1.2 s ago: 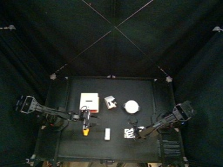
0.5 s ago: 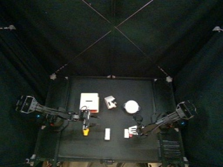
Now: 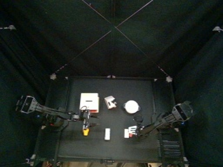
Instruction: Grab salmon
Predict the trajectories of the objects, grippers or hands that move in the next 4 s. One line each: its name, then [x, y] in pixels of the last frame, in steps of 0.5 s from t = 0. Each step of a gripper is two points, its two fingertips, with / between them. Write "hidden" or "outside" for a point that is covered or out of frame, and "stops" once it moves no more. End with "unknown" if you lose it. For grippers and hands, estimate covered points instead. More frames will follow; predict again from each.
red salmon piece: [131, 135] [131, 135] [131, 135] [132, 133] [133, 130] [134, 129] [134, 130] hidden hidden
right gripper: [129, 133]/[129, 128] [128, 132]/[128, 127] [128, 132]/[127, 127] [129, 130]/[128, 125] [130, 128]/[130, 123] [133, 126]/[133, 121] [130, 129]/[130, 124] stops

